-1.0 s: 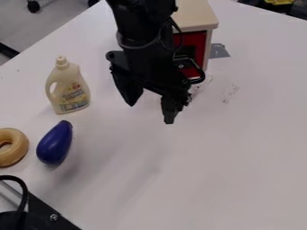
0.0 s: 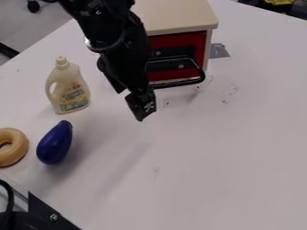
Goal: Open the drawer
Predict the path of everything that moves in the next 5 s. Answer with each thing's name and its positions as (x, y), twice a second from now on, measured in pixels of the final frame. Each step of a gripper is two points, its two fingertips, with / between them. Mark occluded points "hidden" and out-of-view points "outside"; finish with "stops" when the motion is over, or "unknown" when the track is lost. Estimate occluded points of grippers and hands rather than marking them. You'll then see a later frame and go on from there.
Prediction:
red drawer with black handle: (170, 57) (170, 57) (170, 57) (170, 57) (170, 57) (170, 57) (170, 57) (170, 57) (170, 57) (171, 59) (173, 63)
black robot gripper: (119, 93)/(140, 121) (126, 93)/(143, 120) (140, 88)/(156, 115) (151, 87)/(168, 114) (159, 90)/(176, 117) (165, 86)/(182, 114) (174, 69)/(192, 96) (168, 78)/(184, 106) (167, 94)/(177, 111) (171, 102)/(176, 109) (176, 107)/(181, 112)

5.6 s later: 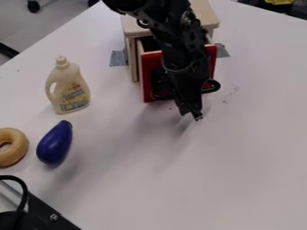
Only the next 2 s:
red drawer with black handle: (176, 68) (178, 75) (181, 82) stops
black robot gripper: (182, 113)/(188, 115) (187, 125)/(193, 127) (191, 137)/(198, 140) (186, 128)/(198, 148) (183, 122)/(198, 153)

